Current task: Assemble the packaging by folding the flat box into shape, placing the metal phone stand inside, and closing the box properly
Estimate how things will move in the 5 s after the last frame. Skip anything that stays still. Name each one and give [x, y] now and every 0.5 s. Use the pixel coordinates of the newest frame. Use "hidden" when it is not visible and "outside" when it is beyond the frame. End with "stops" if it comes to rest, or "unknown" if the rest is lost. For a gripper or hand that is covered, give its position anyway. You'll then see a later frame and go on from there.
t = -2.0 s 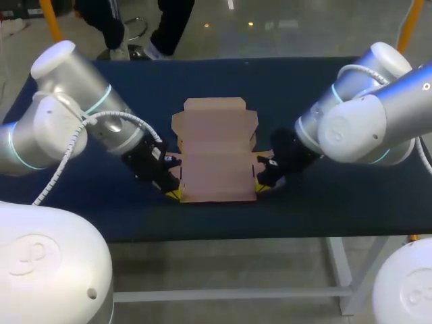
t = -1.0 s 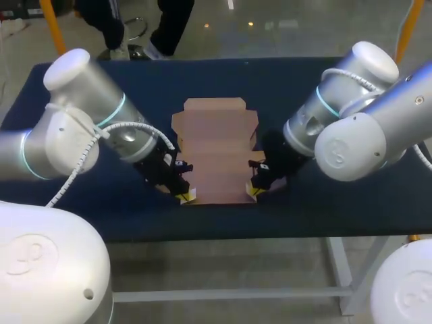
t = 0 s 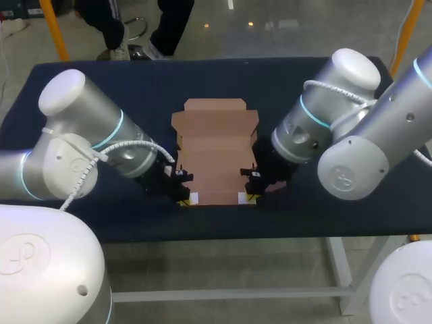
robot's left gripper: [186, 200] [187, 199] [181, 183] [164, 166] [152, 149] [147, 146] [154, 136] [155, 118] [152, 113] [151, 111] [148, 113]
robot's right gripper: [252, 196] [252, 196] [263, 185] [277, 170] [296, 152] [302, 147] [305, 135] [298, 119] [285, 115] [275, 116] [271, 117]

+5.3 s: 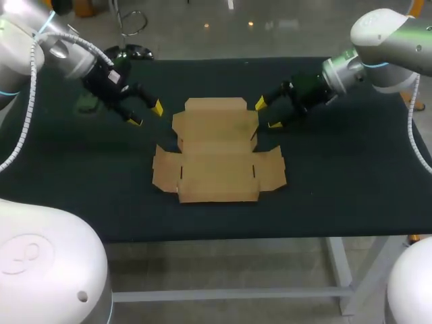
brown cardboard box: [218, 153] [218, 153] [218, 153] [218, 153] [217, 151] [216, 149] [219, 145] [221, 142] [221, 135] [221, 129] [221, 124]
robot's left gripper: [147, 115] [145, 117] [142, 119] [139, 120] [137, 122] [137, 123] [142, 117] [142, 118] [148, 107] [151, 102] [152, 99]
robot's right gripper: [268, 117] [263, 118] [260, 121] [257, 122] [253, 122] [253, 119] [256, 111] [259, 109] [262, 99] [260, 92] [261, 88]

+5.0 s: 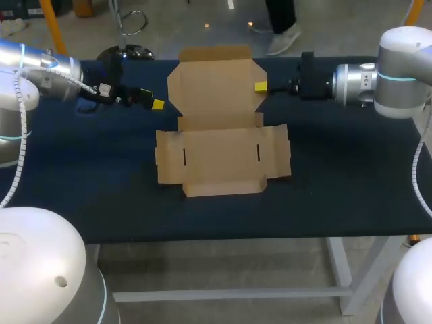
brown cardboard box: [221, 124] [217, 114] [212, 106] [208, 101] [205, 98] [204, 97] [205, 97] [206, 92] [207, 86] [209, 84] [208, 81]
robot's left gripper: [152, 99] [160, 87] [171, 76] [180, 71] [182, 69] [183, 69] [183, 69] [182, 65] [184, 60] stops
robot's right gripper: [261, 88] [258, 80] [254, 73] [250, 69] [248, 66] [248, 65] [248, 65] [259, 61] [276, 73] [284, 93] [283, 92]

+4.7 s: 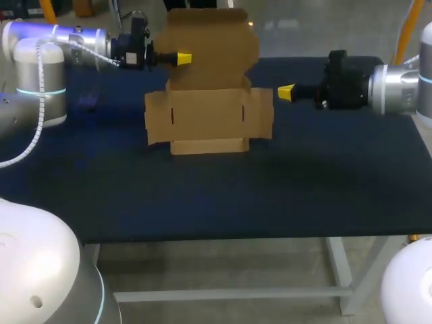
brown cardboard box: [209, 83] [208, 80] [212, 80] [213, 93] [214, 100] [213, 102] [213, 105] stops
robot's left gripper: [185, 57] [184, 55] [187, 56] [189, 71] [189, 77] [189, 80] [190, 83] stops
robot's right gripper: [284, 92] [274, 93] [279, 111] [276, 131] [272, 140] [262, 143] [254, 143] [238, 152] [225, 157] [222, 163] [217, 165]

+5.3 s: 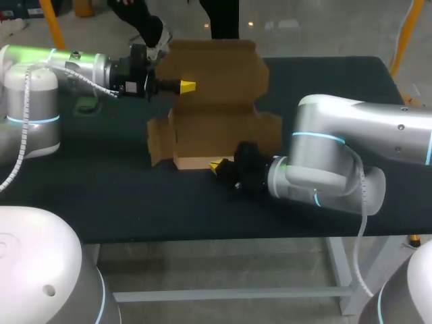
brown cardboard box: [213, 106] [213, 107] [213, 107] [213, 107] [213, 111] [214, 116] [214, 121] stops
robot's left gripper: [189, 84] [189, 85] [189, 85] [189, 85] [188, 89] [189, 100] [190, 106] [189, 112] stops

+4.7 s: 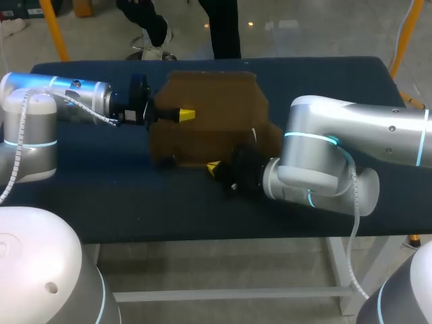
robot's right gripper: [214, 167] [214, 167] [214, 167] [210, 171] [224, 178] [242, 187] [269, 197] [300, 189] [310, 172] [292, 158] [282, 149]

